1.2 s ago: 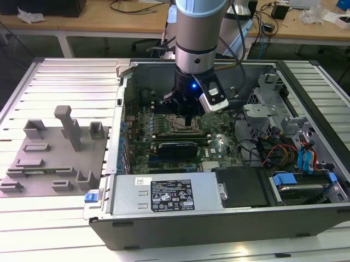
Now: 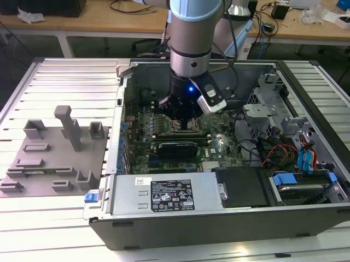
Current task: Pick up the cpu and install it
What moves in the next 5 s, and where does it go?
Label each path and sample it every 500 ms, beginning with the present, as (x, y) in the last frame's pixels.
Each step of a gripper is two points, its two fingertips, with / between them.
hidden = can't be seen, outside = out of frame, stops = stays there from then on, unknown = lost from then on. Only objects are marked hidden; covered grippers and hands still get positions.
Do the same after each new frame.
gripper: (184, 128)/(183, 128) (183, 128)/(183, 128) (181, 129)/(181, 129) (179, 129)/(179, 129) (177, 130)/(177, 130) (176, 131)/(176, 131) (173, 132)/(173, 132) stops

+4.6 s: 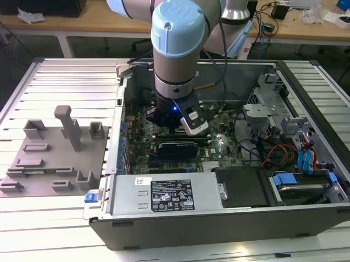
gripper: (172, 132)/(172, 132) (172, 133)/(172, 133) (172, 133)/(171, 133) (169, 133)/(169, 133) (169, 133)/(168, 133) (169, 131)/(169, 131) (169, 127)/(169, 127) (174, 129)/(173, 129) (184, 127)/(183, 127) (184, 121)/(183, 121) (185, 120)/(185, 120)

